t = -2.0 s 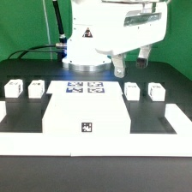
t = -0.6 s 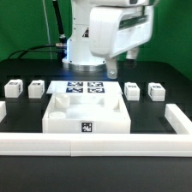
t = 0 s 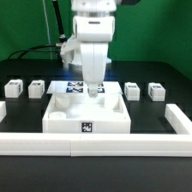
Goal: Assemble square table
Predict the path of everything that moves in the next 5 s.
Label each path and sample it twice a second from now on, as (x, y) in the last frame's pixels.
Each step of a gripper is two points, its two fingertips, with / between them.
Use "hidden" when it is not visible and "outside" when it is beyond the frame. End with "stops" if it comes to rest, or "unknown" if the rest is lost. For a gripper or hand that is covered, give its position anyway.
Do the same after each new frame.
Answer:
white square tabletop: (87, 114) (87, 114) (88, 116) (88, 116) (112, 118) (132, 121) (138, 121) stops
gripper: (92, 97)/(91, 86) (84, 110)/(83, 98) (83, 105)/(83, 103) (83, 104)/(83, 103) (102, 106)/(102, 105) (122, 111)/(121, 110) (126, 111)/(126, 110) (126, 112)/(125, 109) (126, 117)/(124, 105) (126, 117)/(123, 105) (134, 101)/(136, 91)

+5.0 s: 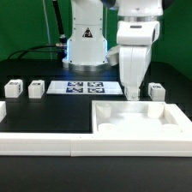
white table leg with markers: (157, 92) (157, 92) (157, 92) (157, 92) (157, 92) (157, 92) (157, 92) (157, 92) (155, 87) (151, 77) (148, 66)
gripper: (134, 101)/(136, 91) (141, 89)/(153, 82) (149, 86)/(171, 82) (155, 85)/(180, 82) (149, 85)/(173, 83) (148, 86)/(172, 85) (148, 91)/(172, 89) (151, 92)/(168, 91) (154, 92)/(165, 91) (152, 78)/(163, 77) (144, 61)/(156, 60)

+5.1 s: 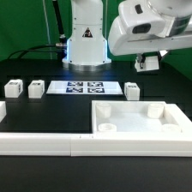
white table leg with markers: (147, 64) (163, 64) (169, 68) (172, 71) (167, 84) (169, 100) (178, 103) (180, 102) (177, 103) (175, 106) (175, 108)
gripper: (144, 61)/(156, 60) (163, 59)/(177, 57) (164, 52)/(180, 51) (163, 55)/(179, 54) (152, 75)/(168, 73) (160, 85)/(177, 83) (169, 87)/(184, 86) (171, 87)/(187, 86) (169, 87)/(185, 85) (166, 90)/(181, 89) (165, 96)/(180, 94)

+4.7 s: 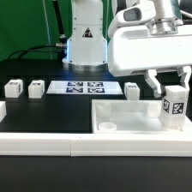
white table leg with markers: (175, 108) (175, 108) (175, 108) (175, 108) (175, 108) (175, 108) (175, 108) (175, 108) (171, 107) (171, 107) (172, 108)
gripper: (165, 95)/(180, 94) (163, 96)/(182, 94) (155, 97)/(189, 93) (155, 97)/(189, 93) (167, 94)/outside (153, 100)/(189, 93) (157, 99)/outside (160, 102)/outside (161, 106)/(184, 102) (163, 105)/(181, 104) (162, 104)/(178, 108)

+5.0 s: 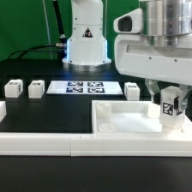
gripper: (162, 104)/(178, 108) (163, 103)/(171, 109) (162, 100)/(182, 110) (159, 102)/outside (165, 106)/outside (168, 105)/(186, 107) (169, 105)/(181, 110) (166, 105)/(186, 111) (160, 106)/outside (156, 110)/outside (164, 108)/(182, 108)

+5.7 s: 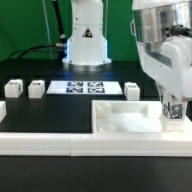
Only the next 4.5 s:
gripper: (168, 106)/(175, 112) (170, 105)/(180, 112) (162, 104)/outside (155, 111)/outside (165, 109)/(183, 108) (166, 108)/(181, 111) (171, 107)/(178, 113) (169, 105)/(183, 114) (162, 106)/outside (155, 110)/outside

